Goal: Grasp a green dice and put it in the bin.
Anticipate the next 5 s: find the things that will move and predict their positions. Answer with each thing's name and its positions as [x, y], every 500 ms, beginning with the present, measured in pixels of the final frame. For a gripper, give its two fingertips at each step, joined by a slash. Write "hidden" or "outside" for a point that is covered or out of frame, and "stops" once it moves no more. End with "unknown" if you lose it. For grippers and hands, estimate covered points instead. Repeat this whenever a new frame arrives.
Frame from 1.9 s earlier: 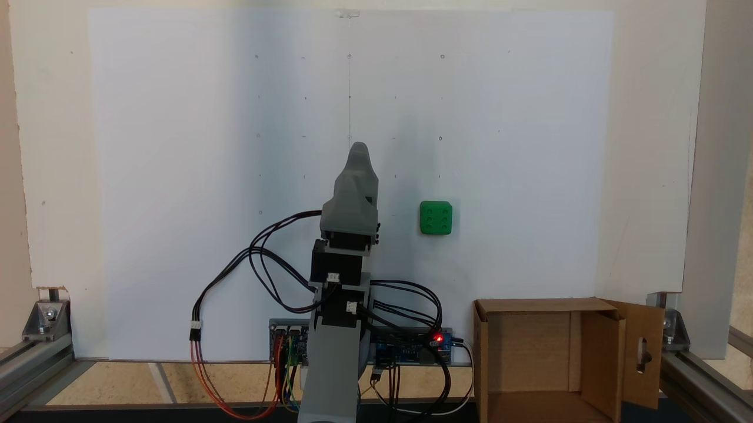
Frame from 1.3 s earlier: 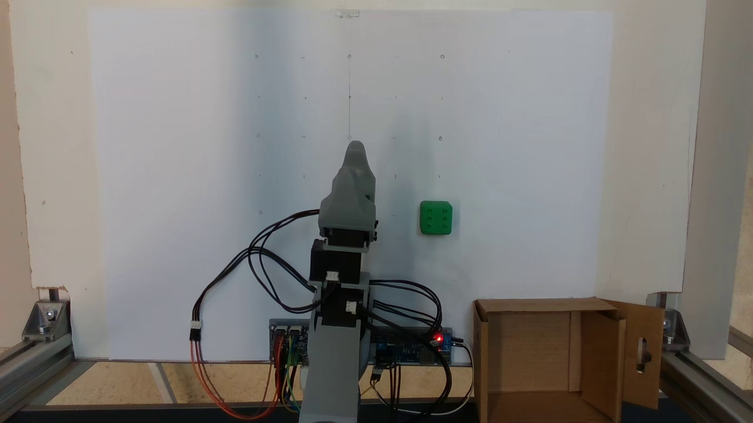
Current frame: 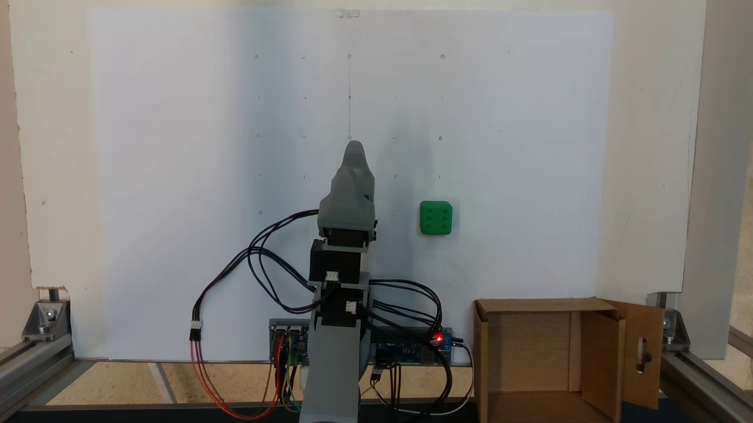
grey robot gripper: [351, 162]/[355, 143] [351, 162]/[355, 143] [351, 145]/[354, 143] [354, 126]/[354, 135] [365, 142]/[362, 161] [418, 180]/[406, 212] [439, 196]/[430, 240] [436, 199]/[432, 246] [425, 203]/[425, 253] [428, 199]/[426, 250] [441, 190]/[434, 243]

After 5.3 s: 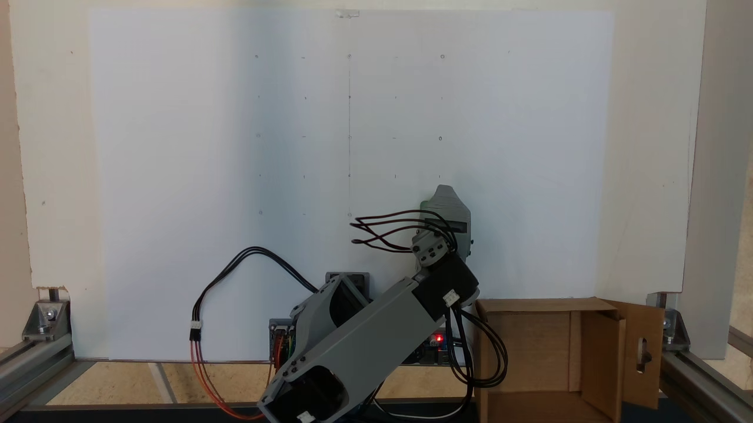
green dice: hidden hidden hidden hidden hidden hidden hidden [516, 271] [542, 321] [547, 343] [526, 330]
grey robot gripper: [445, 187]/[438, 241] [438, 184]/[433, 239] [437, 181]/[436, 237] [439, 185]/[438, 236] [440, 197]/[438, 235] [446, 195]/[440, 232] [462, 188]/[447, 223] [523, 250]/[490, 272] [561, 322]/[524, 331] [597, 365]/[551, 367] [582, 240]/[541, 265]

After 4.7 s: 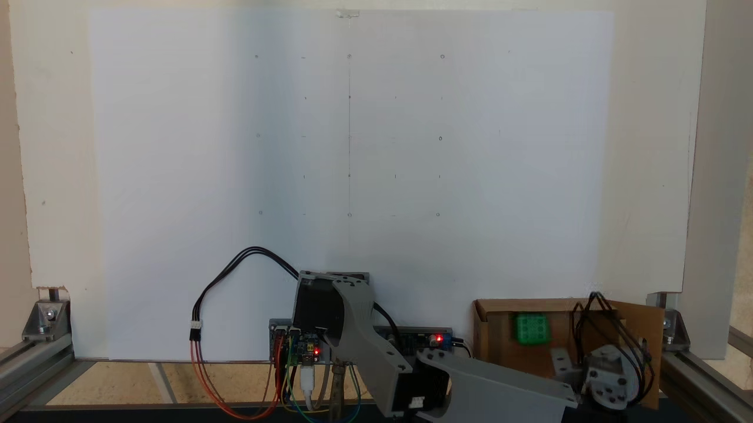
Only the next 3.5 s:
grey robot gripper: [614, 364]/[558, 365] [561, 157]/[531, 197] [370, 104]/[368, 123] [367, 123]/[366, 131] [359, 136]/[358, 136] [352, 176]/[349, 144] [348, 197]/[344, 148] [348, 194]/[346, 147]

